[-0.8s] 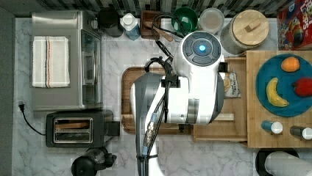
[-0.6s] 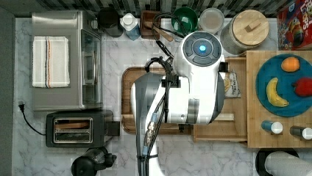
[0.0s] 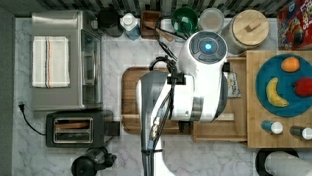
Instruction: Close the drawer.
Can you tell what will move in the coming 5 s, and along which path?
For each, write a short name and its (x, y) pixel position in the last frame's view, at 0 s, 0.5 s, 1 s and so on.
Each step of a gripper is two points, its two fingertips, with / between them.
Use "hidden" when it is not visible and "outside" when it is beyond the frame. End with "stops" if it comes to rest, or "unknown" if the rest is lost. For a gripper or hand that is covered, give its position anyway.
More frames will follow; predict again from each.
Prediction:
wooden drawer with black handle: (219, 99) (219, 99) (219, 99) (219, 99) (219, 99) (219, 99) (222, 99) (227, 99) (236, 99) (251, 99) (258, 99)
bag of potato chips: (218, 87) (218, 87) (218, 87) (218, 87) (218, 87) (218, 87) (221, 87) (226, 87) (235, 87) hidden hidden
cream rectangular bar: (220, 117) (220, 117) (220, 117) (220, 117) (220, 117) (220, 117) (222, 117) (228, 117) (237, 117) (252, 117) hidden
gripper: (187, 86)/(178, 78) (185, 90)/(163, 79) (173, 89)/(153, 85) (167, 85)/(161, 84) (160, 90)/(156, 89) (164, 103)/(160, 103) (177, 103)/(173, 103) (186, 100)/(183, 100) (193, 94)/(189, 94) (207, 88)/(203, 88) (230, 89)/(226, 89)

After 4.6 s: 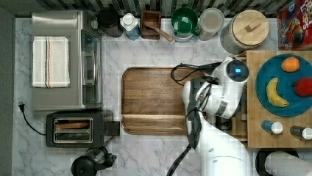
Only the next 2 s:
wooden drawer with black handle: (255, 99) (258, 99) (262, 99) stops
gripper: (212, 88)/(208, 88) (231, 89)/(227, 89) stops

